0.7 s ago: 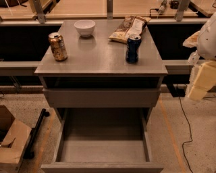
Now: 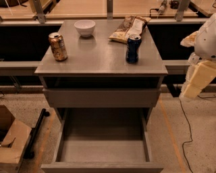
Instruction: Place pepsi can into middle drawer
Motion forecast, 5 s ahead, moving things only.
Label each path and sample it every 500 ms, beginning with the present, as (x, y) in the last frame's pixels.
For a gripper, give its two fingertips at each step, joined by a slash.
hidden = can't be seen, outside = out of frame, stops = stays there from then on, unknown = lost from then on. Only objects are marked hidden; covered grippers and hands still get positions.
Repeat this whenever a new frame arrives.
blue Pepsi can: (133, 49) (133, 49) (133, 49) (133, 49) (133, 49) (133, 49) (133, 49) (134, 51) (135, 54) (135, 60) (134, 68)
white robot gripper with tan fingers: (184, 99)/(181, 44) (176, 92)/(179, 40) (168, 85)/(176, 36) (158, 76)/(172, 32) (145, 65)/(165, 26) (136, 61)/(154, 28) (129, 60)/(146, 31) (130, 61)/(142, 38) (130, 62)/(138, 44) (130, 68)/(136, 53) (128, 76)/(134, 60)

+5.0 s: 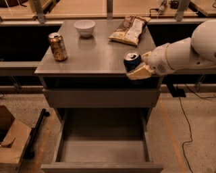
blue Pepsi can: (134, 68) (132, 74) (129, 87) (126, 105) (123, 122) (118, 128) (114, 136) (113, 137) (113, 140) (113, 141) (113, 142)
white robot gripper with tan fingers: (128, 76)/(134, 60) (126, 82)/(133, 66) (124, 95)/(130, 80) (122, 112)/(127, 98) (119, 130)/(124, 116) (114, 135)/(119, 121) (111, 143)/(115, 129) (110, 144)/(114, 130) (110, 146)/(113, 132) (110, 148)/(113, 134) (110, 148)/(113, 135)

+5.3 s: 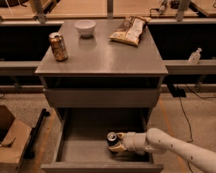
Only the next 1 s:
white robot gripper with tan fingers: (110, 148)/(113, 135) (109, 149)/(115, 132) (109, 156)/(119, 127)

